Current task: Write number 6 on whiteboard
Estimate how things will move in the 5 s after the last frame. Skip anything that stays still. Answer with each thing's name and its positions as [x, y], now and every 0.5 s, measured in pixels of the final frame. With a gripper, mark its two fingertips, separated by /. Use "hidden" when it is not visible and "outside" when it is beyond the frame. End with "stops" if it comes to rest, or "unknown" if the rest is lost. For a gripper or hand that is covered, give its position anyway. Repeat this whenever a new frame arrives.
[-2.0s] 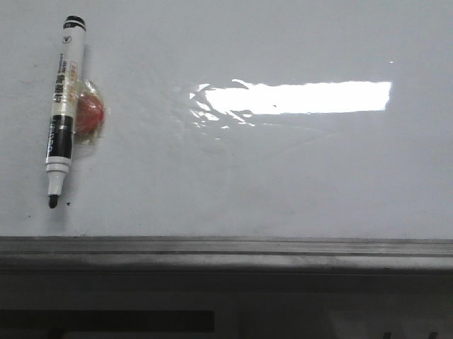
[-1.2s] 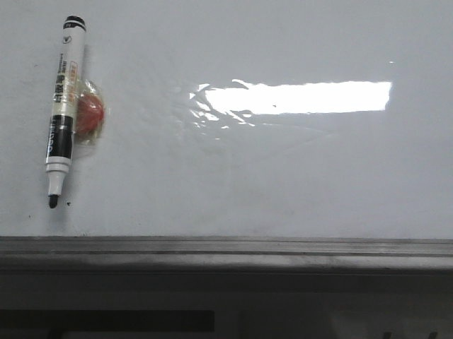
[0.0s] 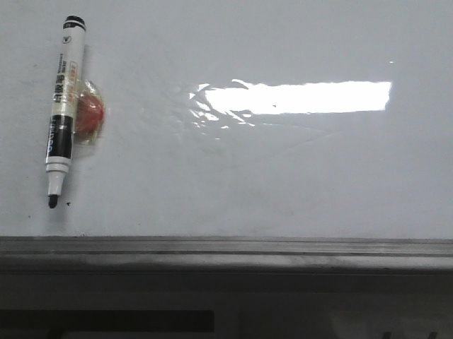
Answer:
black and white marker with taped red magnet: [69, 108] [69, 108] [69, 108] [69, 108] [69, 108] [69, 108] [69, 108] [69, 108] [70, 108] [75, 107] [108, 93]
left gripper: outside outside outside outside outside outside [42, 100]/[0, 109] [72, 118]/[19, 126] [94, 137]/[40, 142] [89, 143]/[57, 144] [114, 138]/[83, 134]

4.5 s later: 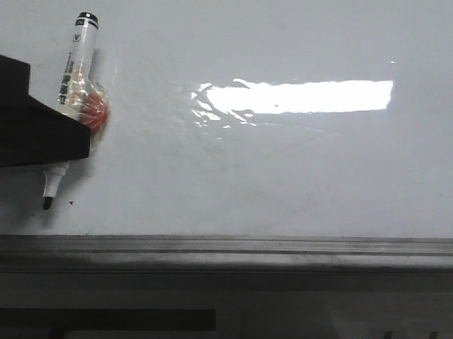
black and white marker with taped red magnet: [75, 107] [108, 93] [141, 80] [169, 72] [179, 88] [189, 104] [214, 65] [216, 11] [186, 80] [180, 81] [170, 74]
left gripper: [89, 143]/[57, 144] [114, 138]/[83, 134] [139, 134]/[110, 125] [158, 126]/[131, 111] [158, 107]/[129, 82] [157, 89]/[126, 52] outside outside outside outside outside
right gripper: outside outside outside [267, 44]/[321, 53] [230, 44]/[278, 56] [194, 45]/[235, 58] [217, 20]/[249, 33] outside [178, 29]/[208, 40] [164, 33]/[197, 42] [153, 23]/[188, 31]

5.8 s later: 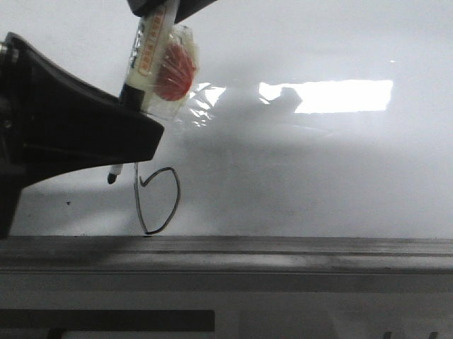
black and white marker with taped red magnet: [153, 60] [117, 77] [81, 93] [45, 109] stops
left gripper: [157, 143]/[117, 131] [128, 147]/[87, 140] [98, 152]/[57, 149] [69, 157]/[27, 159] outside outside outside outside outside outside outside
right gripper: [134, 4]/[173, 13] [134, 2]/[185, 14] [133, 1]/[197, 15] [132, 0]/[208, 16] outside outside outside outside outside outside outside

